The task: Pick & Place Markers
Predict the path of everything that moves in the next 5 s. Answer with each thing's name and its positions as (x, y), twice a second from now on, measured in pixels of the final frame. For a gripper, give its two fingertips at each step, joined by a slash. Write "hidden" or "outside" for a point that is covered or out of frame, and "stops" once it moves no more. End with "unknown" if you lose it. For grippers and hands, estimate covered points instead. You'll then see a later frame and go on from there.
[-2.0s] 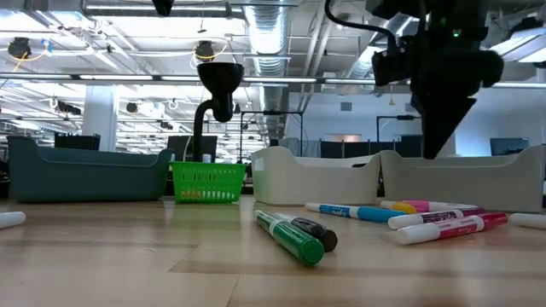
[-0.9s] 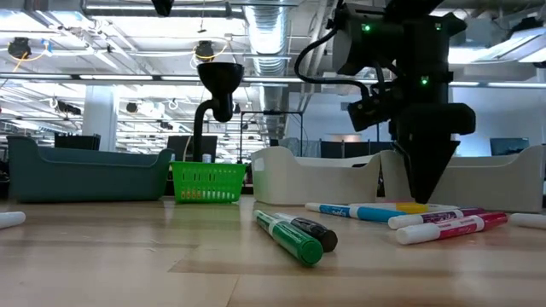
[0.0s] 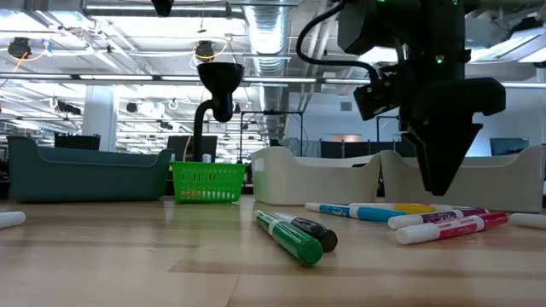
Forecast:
pink-capped marker: (435, 209) (437, 210) (386, 125) (288, 141) (209, 153) hidden hidden hidden hidden hidden hidden
yellow-capped marker: (392, 208) (392, 208) (374, 209) (376, 209) stops
robot's left gripper: outside outside outside outside outside outside outside (335, 35)/(339, 24) (355, 149)/(368, 143) (300, 58)/(304, 43) (237, 40)/(235, 26)
robot's right gripper: (439, 195)/(432, 191) (453, 229)/(446, 222) (392, 135)/(392, 135) (235, 104)/(236, 105) (209, 165)/(211, 164) (243, 107)/(245, 108) (388, 32)/(381, 42) (454, 80)/(442, 92) (448, 89)/(438, 99) (398, 168)/(385, 166) (397, 221)/(372, 212)

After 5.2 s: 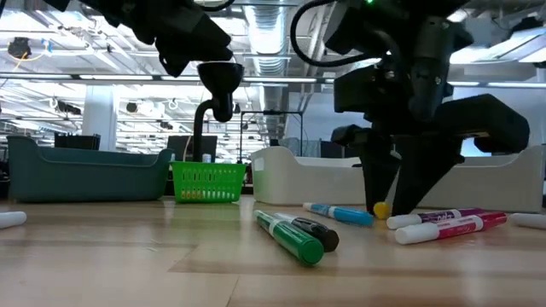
yellow-capped marker: (381, 208) (330, 126) (257, 137) (212, 144) hidden hidden hidden hidden hidden hidden hidden
blue marker: (340, 214) (310, 213) (296, 213) (288, 213) stops
robot's left gripper: (232, 54)/(230, 43) (233, 55)/(231, 43) outside outside outside outside outside stops
robot's right gripper: (395, 230)/(373, 223) (320, 131)/(316, 131) (210, 76)/(212, 78) (191, 149)/(195, 149) (213, 133)/(218, 133) (369, 69)/(366, 76) outside (544, 223)/(544, 222) (513, 221)/(513, 221) outside outside

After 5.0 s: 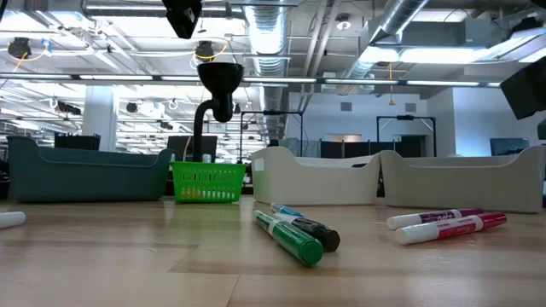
pink-capped marker: hidden hidden hidden (327, 7) (308, 10) (285, 14) (279, 16) (224, 83) hidden hidden hidden
robot's left gripper: outside outside outside (267, 5)/outside (296, 30)/(299, 14) (298, 32)/(300, 20) (297, 32)/(298, 28) (232, 91)/(234, 89) (211, 170)/(214, 170) (223, 144)/(230, 142) (245, 45)/(246, 37)
robot's right gripper: outside outside (364, 8)/(363, 10) outside (291, 11)/(291, 14) (276, 5)/(276, 10) (283, 0)/(282, 6) (308, 11)/(306, 24) (303, 21)/(302, 41) (316, 5)/(312, 27) outside/(535, 129)

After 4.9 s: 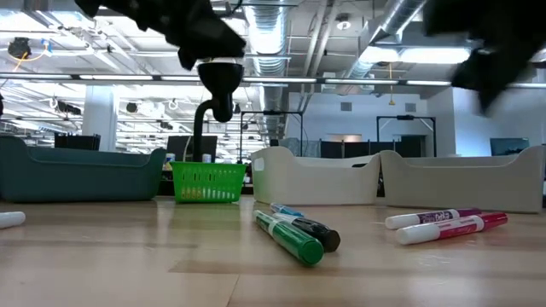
dark-capped marker: hidden hidden hidden hidden (372, 56) (242, 122) hidden hidden hidden hidden hidden
robot's left gripper: (243, 56)/(244, 49) (246, 45)/(248, 38) (247, 45)/(248, 37) (246, 43)/(247, 35) (249, 25)/(249, 14) outside outside outside outside (239, 22)/(228, 9) outside
robot's right gripper: (492, 87)/(472, 110) outside outside outside (363, 50)/(362, 53) (217, 99)/(219, 100) (192, 173)/(194, 172) (192, 157)/(197, 154) (308, 38)/(306, 44) (420, 105)/(405, 113) (413, 113)/(397, 120)

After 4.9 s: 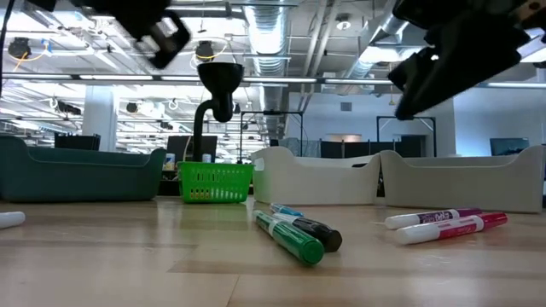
lime green marker: (3, 220) (3, 220) (24, 224) (45, 228) (125, 163) (246, 42) (263, 23) hidden hidden hidden hidden
robot's left gripper: outside (78, 92)/(47, 80) (13, 179)/outside outside (90, 212)/(83, 213) (226, 57)/(226, 56) (247, 38)/(247, 38) (244, 46)/(245, 45) (249, 52)/(250, 50) (251, 56)/(252, 54) (250, 46)/(252, 44)
robot's right gripper: (415, 110)/(399, 117) (386, 116)/(376, 123) (375, 120)/(366, 126) (373, 119)/(365, 126) (340, 88)/(334, 98) (307, 37)/(302, 51) (279, 9)/(276, 29) (277, 7)/(275, 20) (276, 16)/(275, 18) (277, 30)/(277, 32) (275, 92)/(273, 100)

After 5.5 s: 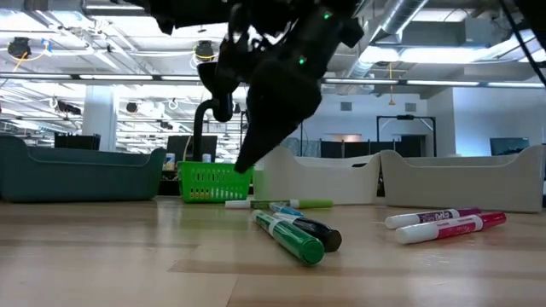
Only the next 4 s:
blue marker: (288, 213) (288, 213) (283, 213) (283, 213) (275, 213) stops
lime green marker: (279, 204) (276, 206) (271, 206) (271, 206) (269, 204) (274, 205) (309, 144) (333, 103) hidden
white plastic bin: (316, 178) (316, 167) (315, 177) stops
robot's left gripper: (233, 9)/(235, 4) (231, 7)/(233, 2) (232, 3)/outside (231, 7)/(233, 1) (231, 5)/outside (232, 3)/outside (232, 1)/outside outside outside
robot's right gripper: (242, 176)/(242, 175) (241, 211)/(242, 208) (253, 162)/(255, 163) (279, 195)/(288, 195) (264, 204)/(275, 205) (270, 208)/(272, 207) (300, 120)/(300, 120) (315, 132)/(314, 132) (318, 179)/(318, 179)

